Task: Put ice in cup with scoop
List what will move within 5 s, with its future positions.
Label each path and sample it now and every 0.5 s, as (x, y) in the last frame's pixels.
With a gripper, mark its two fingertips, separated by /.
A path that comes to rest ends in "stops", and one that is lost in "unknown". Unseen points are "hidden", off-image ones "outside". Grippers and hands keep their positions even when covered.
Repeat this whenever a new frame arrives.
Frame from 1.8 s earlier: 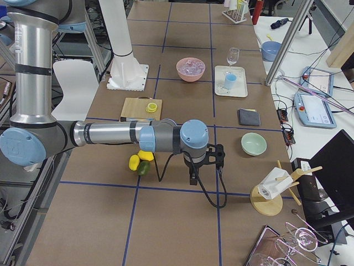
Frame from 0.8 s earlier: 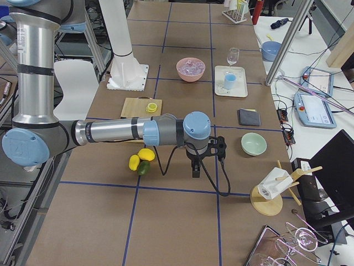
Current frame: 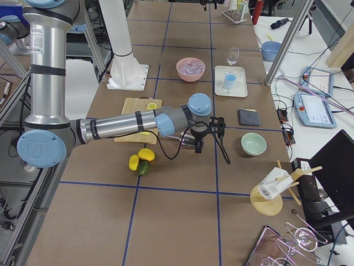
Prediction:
metal scoop: (188, 140) (188, 140) (188, 140) (188, 140) (188, 140) (188, 140) (194, 133) (198, 125) (202, 116) (205, 107) (204, 97)
robot's left gripper: (215, 10)/(206, 12) (215, 15)/(204, 18) (213, 21)/(202, 23) (211, 24)/(200, 26) (211, 25)/(200, 26) (211, 25)/(200, 26) (211, 24)/(199, 26) (210, 27)/(198, 28) (208, 29)/(197, 29) (208, 29)/(197, 30) (205, 34)/(194, 34)
robot's right gripper: (199, 133)/(199, 150) (193, 123)/(192, 138) (180, 123)/(177, 136) (172, 129)/(170, 142) (171, 133)/(168, 145) (170, 137)/(169, 141) (174, 133)/(174, 136) (181, 126)/(182, 129) (184, 123)/(186, 125) (189, 118)/(191, 121) (191, 108)/(194, 110)

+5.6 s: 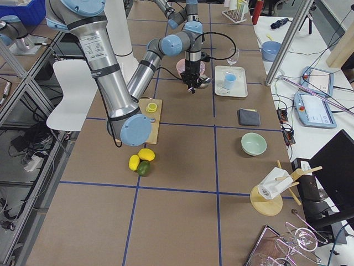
metal scoop: (201, 84) (196, 78) (191, 73) (190, 71) (190, 69) (191, 67) (193, 66) (192, 67) stops
robot's left gripper: (200, 49)/(189, 50) (193, 59)/(182, 59) (190, 64)/(178, 64) (192, 64)/(181, 64) stops
robot's right gripper: (190, 92)/(193, 93) (186, 86)/(189, 87) (186, 84)/(189, 85) (186, 82)/(189, 83) (186, 80)/(190, 81) (188, 77)/(191, 77) (192, 72)/(195, 72) (190, 71)/(194, 72) stops

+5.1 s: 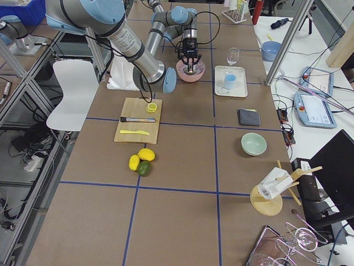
metal scoop: (190, 68) (190, 68) (190, 69) (190, 69) (189, 69) (189, 70) (189, 72) (191, 72) (194, 72) (198, 72) (207, 70)
robot's right gripper: (189, 72)/(192, 72) (188, 74)/(191, 73) (188, 77)/(191, 77) (189, 77)/(192, 77) (188, 77)/(191, 77) (188, 79)/(191, 79) (188, 83)/(191, 83) (190, 84)/(193, 83) (192, 84)/(195, 84) (197, 82)/(200, 82) (203, 80)/(206, 81)

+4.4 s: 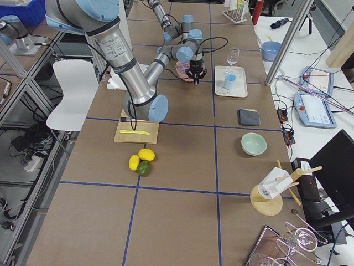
metal scoop: (196, 72) (205, 71) (212, 70) (217, 70) (221, 70) (222, 72) (223, 74) (225, 75) (227, 76) stops
robot's left gripper: (194, 65)/(183, 65) (196, 63)/(185, 63) (206, 50)/(195, 52) (214, 38)/(204, 42) (217, 31)/(209, 36) (219, 21)/(211, 26) (218, 15)/(211, 21) (217, 11)/(212, 17) stops
robot's right gripper: (195, 83)/(198, 83) (202, 81)/(205, 81) (205, 79)/(208, 80) (208, 81)/(211, 82) (211, 82)/(214, 83) (212, 83)/(215, 84) (214, 86)/(218, 86) (218, 88)/(221, 88) (221, 87)/(225, 87) (225, 86)/(228, 86) (227, 83)/(231, 83)

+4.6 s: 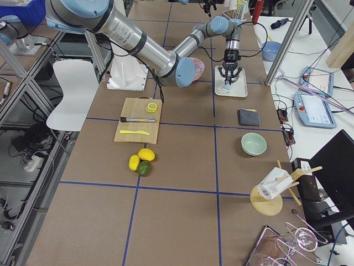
metal scoop: (230, 75) (229, 75) (229, 74) (228, 74) (226, 85) (222, 98) (216, 114) (210, 130) (204, 141) (198, 140) (193, 140)
robot's right gripper: (226, 85)/(230, 85) (227, 82)/(231, 82) (228, 81)/(231, 81) (226, 85)/(230, 84) (220, 99)/(223, 99) (207, 112)/(210, 113) (197, 121)/(198, 124) (191, 132)/(190, 135) (180, 142)/(180, 146) (173, 138)/(173, 141) (170, 136)/(170, 140)

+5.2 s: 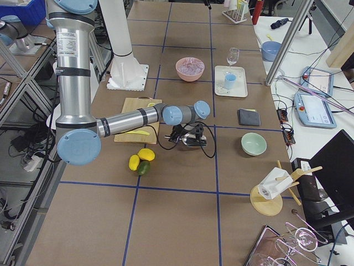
robot's left gripper: (215, 4)/(210, 10) (215, 4)/(210, 10) (214, 4)/(210, 10) (214, 1)/(209, 8) outside/(205, 1) outside/(199, 2) stops
robot's right gripper: (170, 137)/(170, 141) (172, 133)/(171, 142) (185, 128)/(185, 142) (192, 145)/(196, 162) (193, 155)/(196, 173) (195, 159)/(197, 178) (196, 171)/(198, 190) (196, 176)/(198, 196) (197, 173)/(198, 193) stops

